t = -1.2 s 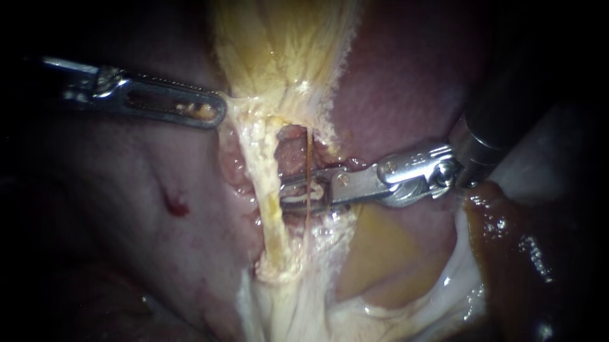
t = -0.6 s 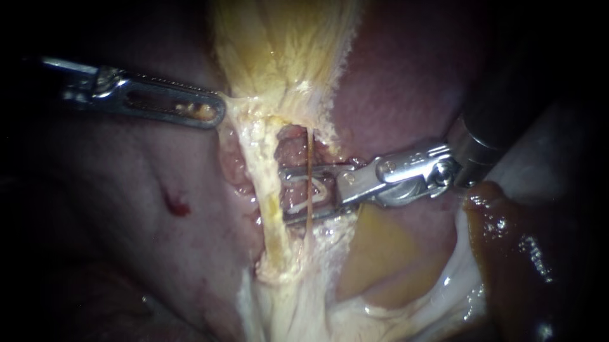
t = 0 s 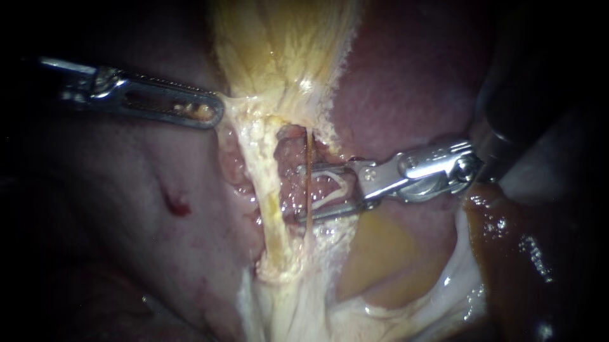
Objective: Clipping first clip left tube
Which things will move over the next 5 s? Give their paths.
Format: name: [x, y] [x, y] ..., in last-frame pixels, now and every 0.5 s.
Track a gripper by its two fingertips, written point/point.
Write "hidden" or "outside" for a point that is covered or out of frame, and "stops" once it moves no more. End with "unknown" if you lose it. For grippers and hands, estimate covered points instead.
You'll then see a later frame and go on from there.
white surgical clip: [324, 189] [346, 188] [357, 192] [348, 206] [334, 216] [318, 219] [313, 215] [305, 216] [286, 226] [276, 237] [266, 248]
right gripper: [300, 169]/[297, 220] [323, 170]/[321, 218] [331, 173]/[330, 223] [319, 186]/[320, 240] [306, 195]/[307, 251] [290, 198]/[293, 253] [285, 198]/[289, 249] [280, 198]/[281, 250] [265, 206]/[261, 261] [252, 219]/[251, 272] [240, 232]/[240, 284]

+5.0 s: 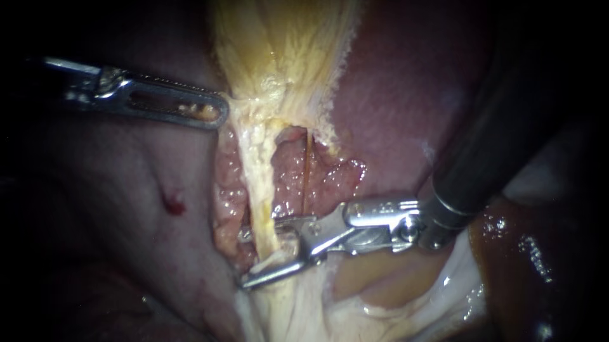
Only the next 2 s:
white surgical clip: [266, 248] [259, 258] [261, 260] [262, 265] [263, 269]
right gripper: [240, 232]/[240, 284] [226, 241]/[235, 295] [227, 243]/[238, 297] [227, 249]/[238, 301] [227, 254]/[239, 304]

